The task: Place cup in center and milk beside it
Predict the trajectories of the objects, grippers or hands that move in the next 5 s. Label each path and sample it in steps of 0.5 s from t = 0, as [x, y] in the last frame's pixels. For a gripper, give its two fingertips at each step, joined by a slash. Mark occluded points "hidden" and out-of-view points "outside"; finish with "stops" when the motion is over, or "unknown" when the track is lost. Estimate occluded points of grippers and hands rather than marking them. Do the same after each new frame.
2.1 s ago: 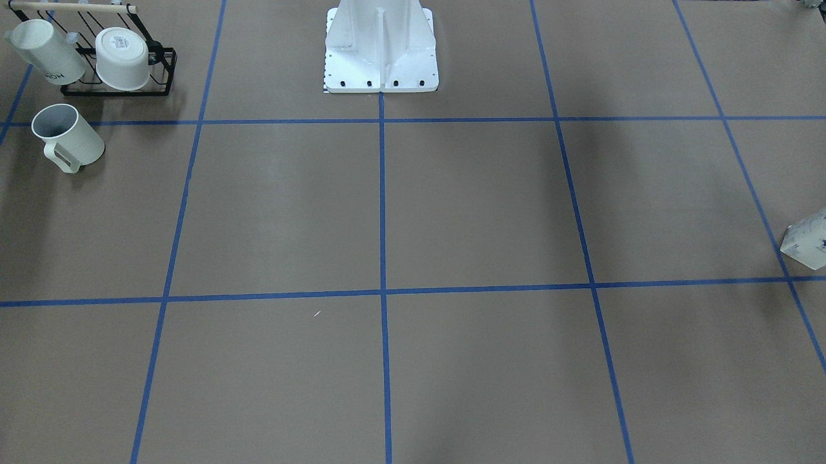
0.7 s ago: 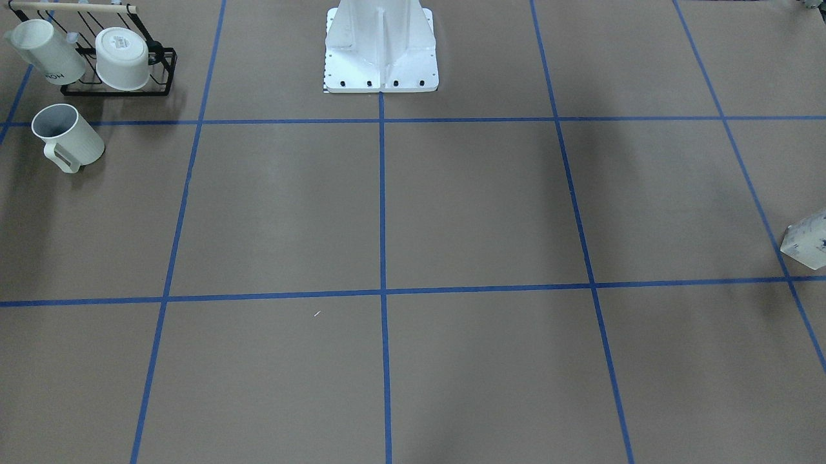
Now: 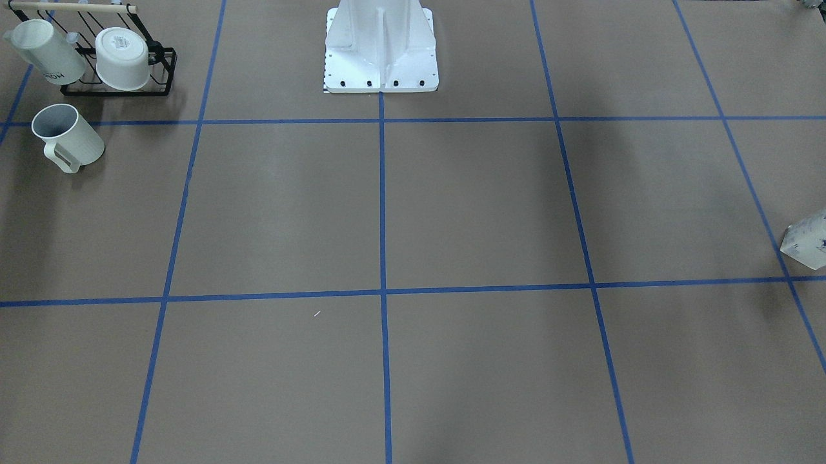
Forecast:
white mug: [68, 138] [68, 138] [68, 138] [68, 138] [68, 138] [68, 138] [74, 137] [78, 150] [107, 187] [170, 236] [296, 273]
left gripper: outside outside outside [30, 125]/[4, 137] [37, 125]/[12, 139] [48, 125]/[24, 142] [49, 128]/[36, 137] [51, 140]/[42, 146] [82, 176]/[73, 182] [151, 223]/[142, 231] [293, 261]/[284, 268]

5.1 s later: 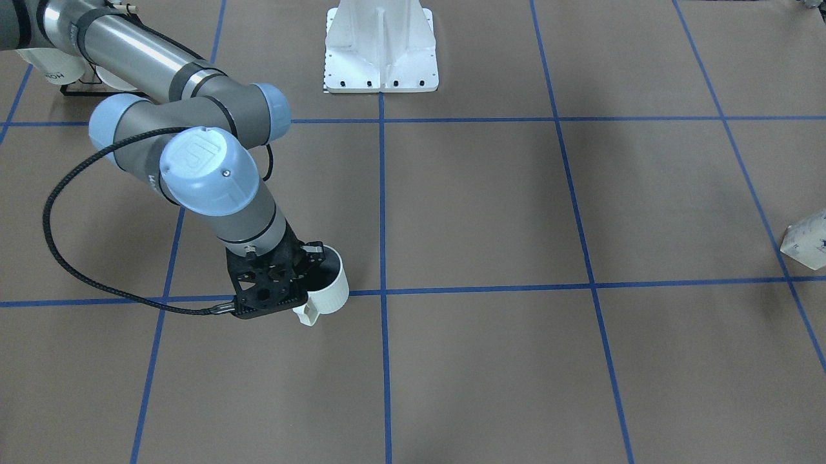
white mug: [321, 281] [339, 282] [357, 283] [370, 284] stops
left gripper: [323, 269]/[314, 276] [340, 270]/[326, 279] [358, 271]/[339, 282] [351, 273]/[323, 285] [267, 279]/[217, 288] [206, 282]/[140, 290] [195, 282]/[130, 288] [186, 281]/[121, 288] stops

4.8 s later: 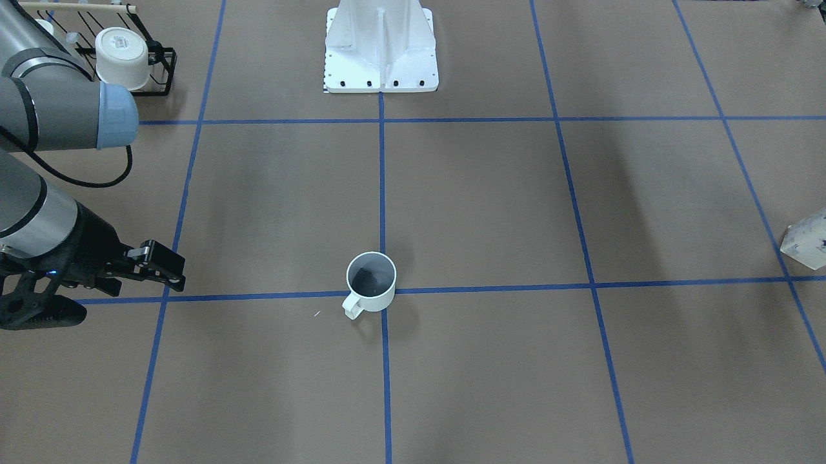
blue and white milk carton: [814, 237] [815, 237] [815, 236] [813, 241] [807, 251] [802, 261] [712, 268] [596, 275] [503, 277] [429, 277] [422, 272]
left gripper: [182, 285]/[117, 291] [182, 285]/[118, 291] [182, 285]/[118, 291] [182, 284]/[119, 290] [181, 282]/[119, 288] [181, 280]/[119, 287] [177, 281]/[115, 287] [171, 282]/[109, 287] [170, 281]/[108, 286] [169, 279]/[107, 285] [164, 277]/[102, 283]
right gripper: outside outside outside outside outside outside outside [577, 253]/[617, 268] [496, 253]/[535, 266] [412, 254]/[452, 262] [405, 250]/[452, 255]

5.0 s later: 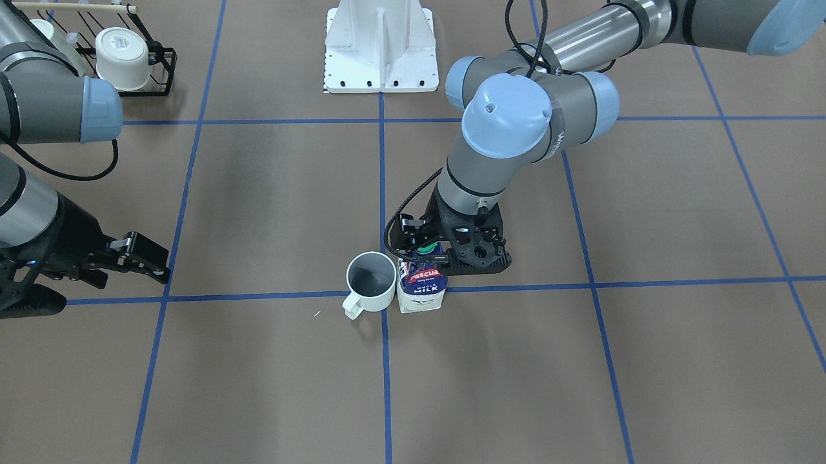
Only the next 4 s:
left gripper: [167, 277]/[105, 284] [135, 274]/[74, 278] [104, 270]/[42, 272] outside outside outside outside outside outside
right gripper: [400, 251]/[447, 256] [473, 232]/[524, 237] [546, 213]/[601, 218] outside outside outside outside outside outside

